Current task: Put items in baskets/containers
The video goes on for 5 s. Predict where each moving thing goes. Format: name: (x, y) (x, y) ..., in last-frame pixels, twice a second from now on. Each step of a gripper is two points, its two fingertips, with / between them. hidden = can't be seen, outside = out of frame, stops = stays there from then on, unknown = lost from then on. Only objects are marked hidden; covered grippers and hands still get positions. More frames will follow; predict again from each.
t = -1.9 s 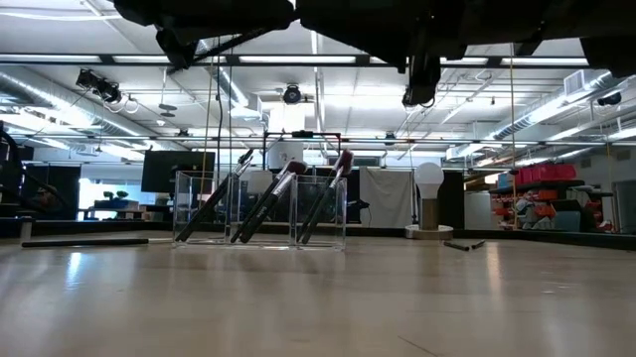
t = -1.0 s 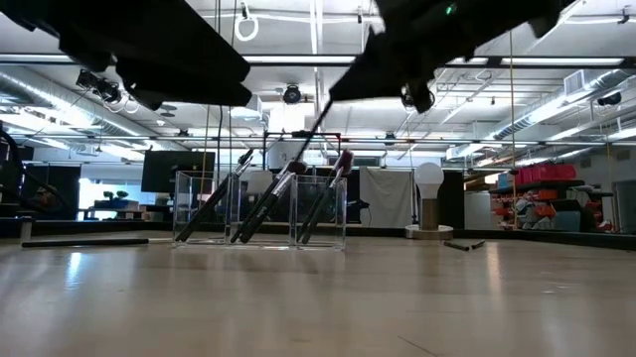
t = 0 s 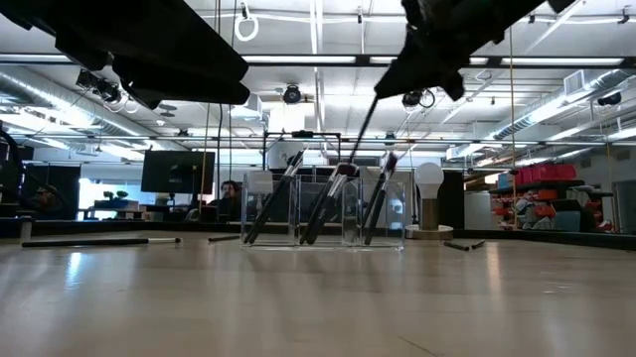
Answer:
thin black makeup brush: (366, 124) (377, 158) (372, 175) (374, 193) (375, 200) stops
robot's left gripper: (248, 97)/(245, 74) (248, 99)/(246, 78) (246, 101)/(245, 81) (246, 102)/(245, 81) (247, 108)/(246, 87) (250, 109)/(251, 90) (248, 111)/(248, 95) (243, 117)/(241, 102) stops
robot's right gripper: (375, 92)/(376, 93) (379, 142)/(379, 142) (368, 155)/(373, 159) (369, 121)/(377, 128) (563, 132)/(562, 134) outside outside outside outside (626, 272)/(627, 271) (634, 283)/(630, 279)

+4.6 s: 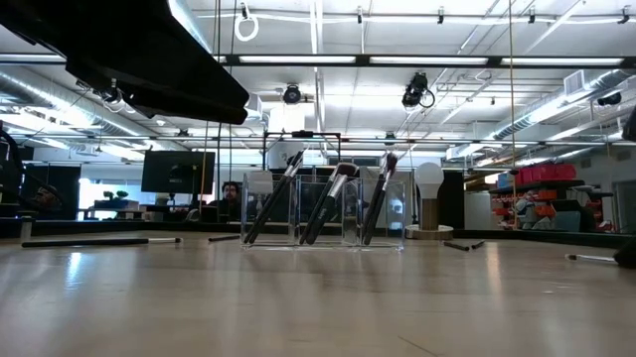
thin black and silver makeup brush: (631, 261) (632, 261) (630, 261) hidden hidden hidden hidden hidden hidden (274, 79) (264, 145)
robot's left gripper: (245, 117)/(245, 102) (245, 118)/(245, 102) (246, 116)/(245, 101) (278, 57)/(262, 37) outside outside outside outside outside (283, 42)/(283, 41) (271, 107)/(271, 105)
robot's right gripper: (618, 274)/(618, 273) (628, 283)/(623, 279) (619, 264)/(619, 264) (494, 60)/(494, 61) outside outside outside outside outside outside outside

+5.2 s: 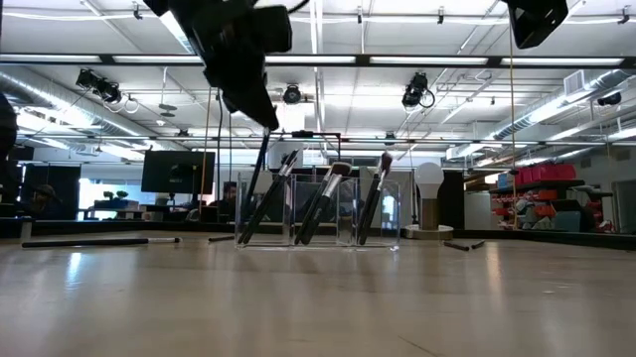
thin black and silver makeup brush: (259, 162) (270, 185) (268, 190) stops
thin black and silver makeup brush: (101, 242) (101, 242) (101, 242) (101, 242) (101, 242) (101, 242) (101, 242) (102, 242) (105, 242) (121, 191) (138, 136)
robot's left gripper: (274, 127)/(274, 126) (282, 146)/(283, 143) (257, 125)/(260, 118) (162, 164)/(162, 165) (138, 228)/(145, 227) (125, 230)/(125, 231) (130, 230)/(132, 229) (137, 246)/(140, 249) (137, 253)/(138, 254) (139, 244)/(139, 245) (184, 144)/(183, 142)
robot's right gripper: outside outside outside (438, 2)/(430, 31) (409, 15)/(407, 41) (409, 16)/(407, 41) (409, 16)/(407, 41) (409, 16)/(407, 41) (410, 16)/(407, 41) (415, 6)/(409, 34) (407, 6)/(403, 35)

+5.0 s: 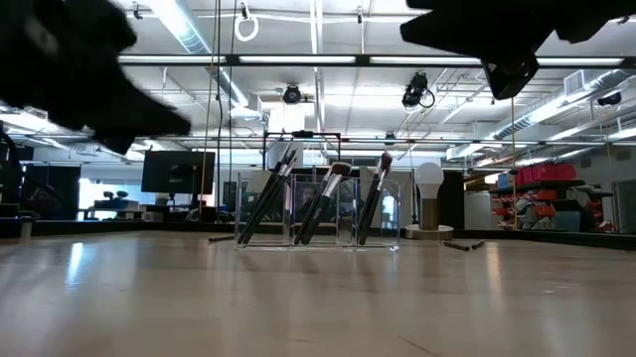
thin black and silver makeup brush: (139, 133) (223, 35) (262, 14) (264, 8) (261, 6) (257, 3) (366, 115) (502, 254) (463, 267) (431, 257) (425, 257)
robot's left gripper: (189, 132)/(188, 130) (279, 19)/(278, 14) outside outside outside outside (325, 11)/outside (305, 101)/(303, 83) (355, 200)/(353, 199) (431, 248)/(453, 259) (431, 273)/(435, 276)
robot's right gripper: (405, 9)/(401, 37) (343, 68)/(348, 94) (351, 3)/(352, 29) outside/(353, 2) outside outside outside (353, 11)/(353, 11) (448, 25)/(448, 25) outside outside

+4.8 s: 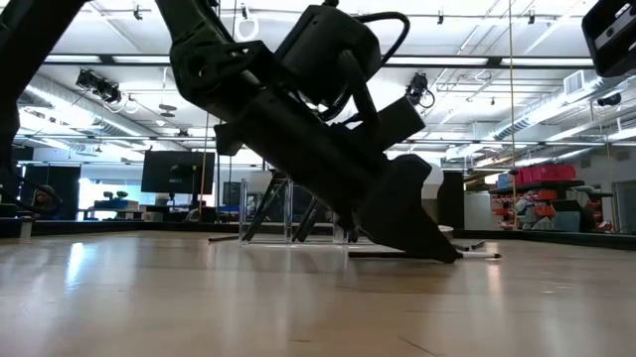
thin black and silver makeup brush: (424, 256) (427, 257) (434, 225) (457, 154) (462, 92) (463, 80) (461, 104) (442, 123) (430, 129) (412, 109) (394, 67)
robot's left gripper: (431, 260)/(445, 268) (432, 278)/(433, 278) (445, 235)/(446, 235) (483, 104)/(485, 102) (494, 60)/(496, 56) (491, 62)/(495, 58) (466, 95)/(483, 78) (440, 134)/(453, 126) (442, 137)/(444, 136) (411, 112)/(411, 110) (403, 84)/(404, 80)
robot's right gripper: outside outside outside (586, 194)/(567, 207) (524, 28)/(513, 53) (521, 42)/(520, 45) outside (459, 72)/(459, 74) (457, 68)/(456, 74) (485, 26)/(474, 65) (410, 20)/(410, 57)

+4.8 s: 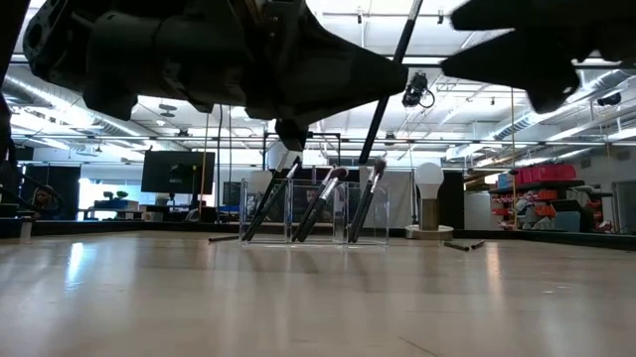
thin black and silver makeup brush: (395, 68) (392, 65) (387, 55) (371, 106) (361, 153) (358, 173) (361, 198) (362, 203) stops
robot's left gripper: (404, 82)/(404, 79) (404, 85)/(404, 80) (396, 93)/(401, 74) (256, 95)/(256, 76) (202, 101)/(202, 91) (205, 105)/(207, 96) (205, 105)/(207, 96) (205, 104)/(208, 95) (211, 103)/(216, 94) (215, 106)/(221, 97) (215, 106)/(221, 97)
robot's right gripper: (450, 31)/(442, 73) (400, 13)/(399, 37) (392, 16)/(392, 18) (365, 74)/(366, 74) (361, 131)/(361, 132) (352, 152)/(355, 154) (351, 148)/(361, 155) (382, 79)/(389, 86) (463, 159)/(469, 162) (432, 229)/(455, 226) (438, 251)/(451, 248)

